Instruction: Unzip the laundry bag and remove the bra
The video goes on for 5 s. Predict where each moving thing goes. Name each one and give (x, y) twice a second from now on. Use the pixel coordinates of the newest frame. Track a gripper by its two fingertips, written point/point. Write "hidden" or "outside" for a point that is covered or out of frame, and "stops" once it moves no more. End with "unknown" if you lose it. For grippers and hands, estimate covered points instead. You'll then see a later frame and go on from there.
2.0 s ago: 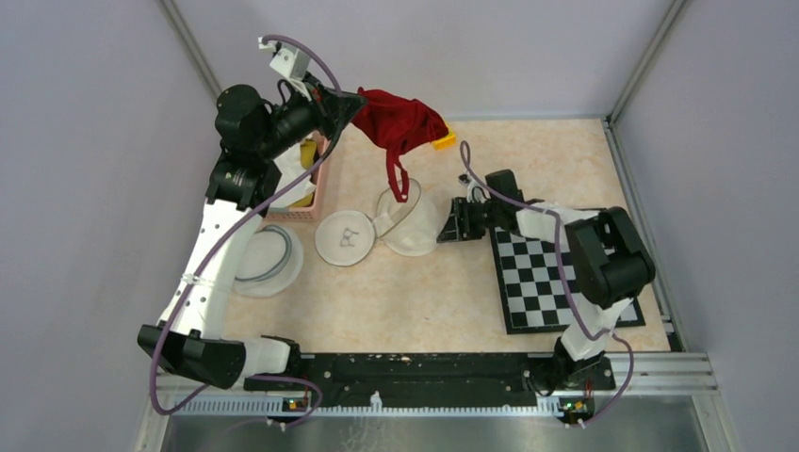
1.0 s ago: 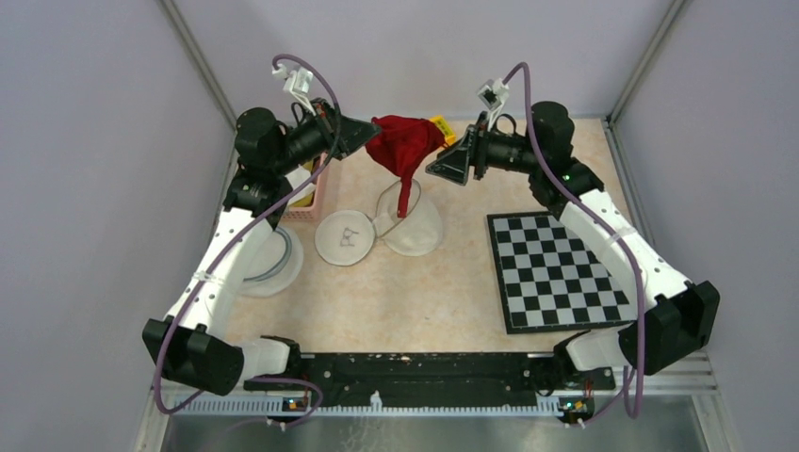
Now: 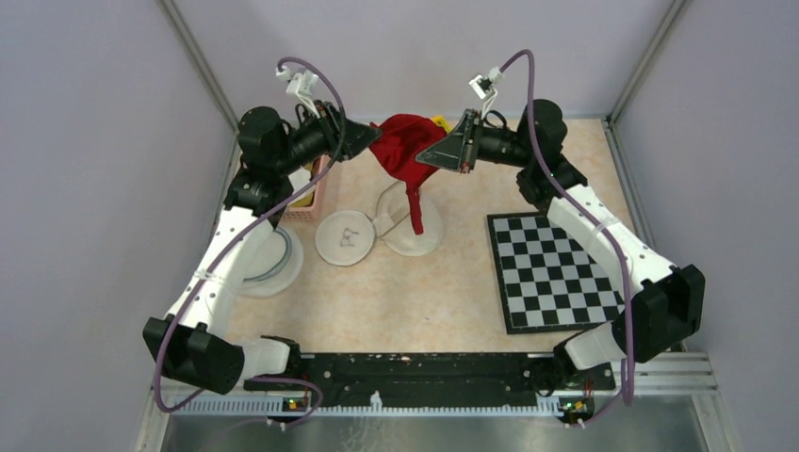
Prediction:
red bra: (409, 151) (416, 153) (422, 156) (422, 162) (428, 161) (437, 166) (376, 104) (260, 45) (227, 65) (226, 87) (239, 98)
robot's left gripper: (374, 128)/(380, 129) (354, 109)/(378, 145) (395, 138)/(404, 183) (411, 142)/(411, 142) (405, 103)/(405, 103) (411, 122)/(411, 122) (315, 49)/(315, 49) outside (187, 17)/(187, 17) (201, 31)/(201, 31) (216, 53)/(216, 53)
robot's right gripper: (416, 155)/(417, 155) (429, 140)/(429, 140) (425, 153)/(425, 153) (426, 156)/(425, 161) (461, 149)/(464, 146) (463, 154)/(472, 132) (460, 154)/(474, 133) (462, 158)/(476, 137) (461, 162)/(474, 142) stops

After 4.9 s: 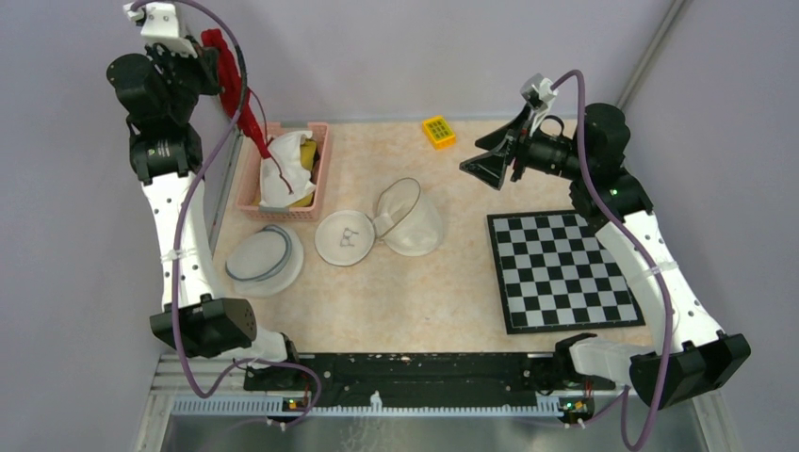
red bra: (235, 94) (254, 112) (280, 134) (281, 134) (282, 133) (266, 124) (266, 139) (274, 155) (280, 163) stops
robot's left gripper: (214, 49)/(214, 49) (232, 78)/(232, 78) (251, 109)/(251, 109) (249, 110)/(249, 110) (244, 92)/(244, 92) (225, 81)/(225, 81) (250, 110)/(250, 110) (272, 150)/(272, 150) (280, 166)/(280, 166) (271, 172)/(280, 187) (250, 141)/(272, 156)
robot's right gripper: (460, 163)/(474, 143) (460, 163)/(474, 143) (460, 164)/(473, 144) (458, 166)/(471, 147) (456, 166)/(469, 148) (455, 165)/(468, 148) (455, 165)/(468, 149) (454, 165)/(468, 149) (454, 168)/(467, 152) (454, 169)/(468, 153) (456, 172)/(469, 160)

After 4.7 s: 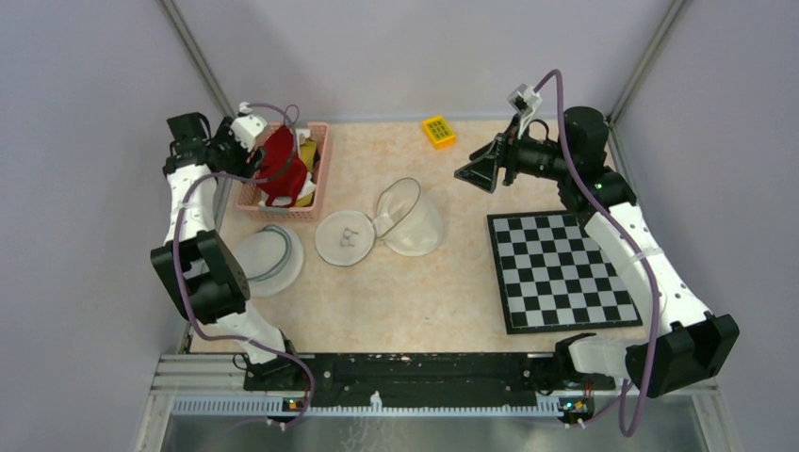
white mesh laundry bag with bra icon: (382, 227) (382, 227) (382, 227) (382, 227) (382, 227) (386, 228) (394, 230) (400, 231) (401, 231) (402, 228) (402, 224)
robot's left gripper: (244, 148)/(263, 166) (264, 147)/(286, 158) (271, 183)/(294, 189) (251, 151)/(281, 167) (320, 233)/(342, 245) (317, 231)/(344, 238) (325, 240)/(346, 242) (331, 243)/(341, 244) (342, 240)/(342, 240) (333, 213)/(333, 213) (365, 197)/(365, 197)
robot's right gripper: (456, 171)/(469, 156) (459, 172)/(473, 162) (458, 180)/(472, 171) (457, 193)/(471, 186) (431, 195)/(444, 195) (396, 206)/(410, 205) (425, 237)/(435, 237) (440, 238)/(450, 238) (440, 241)/(449, 241) (433, 225)/(444, 223) (443, 222)/(456, 222)

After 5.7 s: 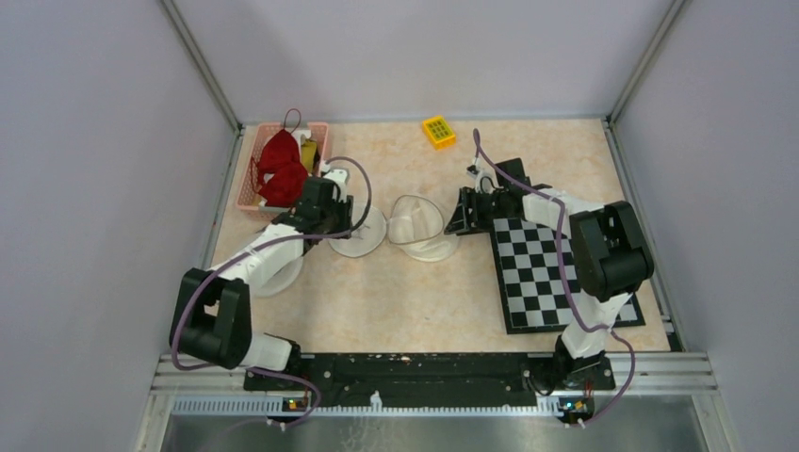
white mesh laundry bag with bra icon: (396, 228) (396, 228) (397, 228) (402, 223) (427, 229) (443, 235) (444, 233) (442, 230) (441, 228) (441, 231) (432, 236)
robot's left gripper: (338, 226)/(351, 227) (320, 232)/(333, 232) (333, 229)/(335, 229) (346, 203)/(346, 203) (404, 204)/(404, 204) (444, 223)/(444, 223) (428, 212)/(428, 212) (413, 198)/(413, 198) (439, 203)/(439, 203) (455, 234)/(455, 234) (447, 250)/(447, 250)
robot's right gripper: (445, 232)/(455, 233) (446, 228)/(456, 228) (445, 229)/(456, 230) (444, 231)/(455, 232) (442, 232)/(451, 234) (442, 234)/(451, 236) (452, 225)/(467, 227) (451, 233)/(461, 236) (447, 242)/(447, 242) (445, 241)/(447, 242) (453, 210)/(462, 212)

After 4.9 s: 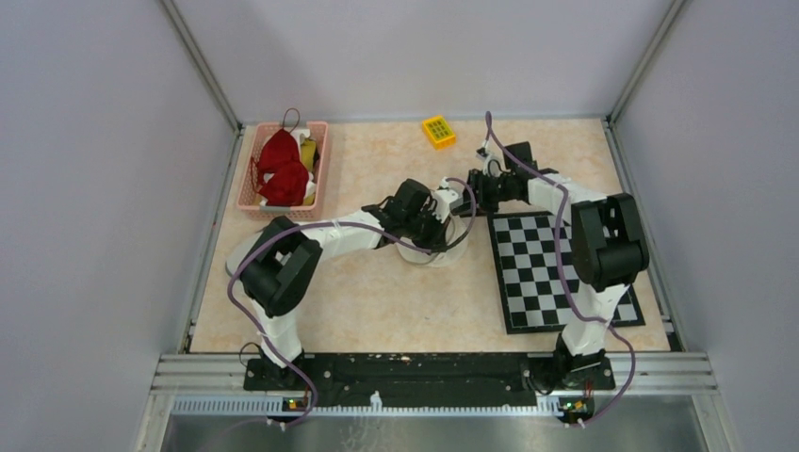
white mesh laundry bag with bra icon: (432, 236) (435, 234) (441, 233) (444, 232) (443, 233) (440, 234) (436, 237) (432, 239) (420, 240) (388, 251) (362, 263)
robot's left gripper: (447, 250)/(447, 250) (447, 244)/(447, 244) (460, 245)/(460, 245) (422, 212)/(434, 223) (389, 232)/(404, 235) (406, 232)/(414, 233) (405, 240)/(405, 240) (398, 243)/(398, 243) (393, 241)/(393, 241) (355, 255)/(355, 255) (320, 262)/(328, 268)
robot's right gripper: (452, 213)/(459, 215) (450, 213)/(465, 219) (450, 226)/(463, 231) (462, 235)/(462, 235) (460, 235)/(460, 235) (453, 232)/(454, 232) (450, 229)/(455, 227) (449, 217)/(458, 211) (452, 216)/(461, 212) (455, 224)/(464, 220) (455, 226)/(464, 223)

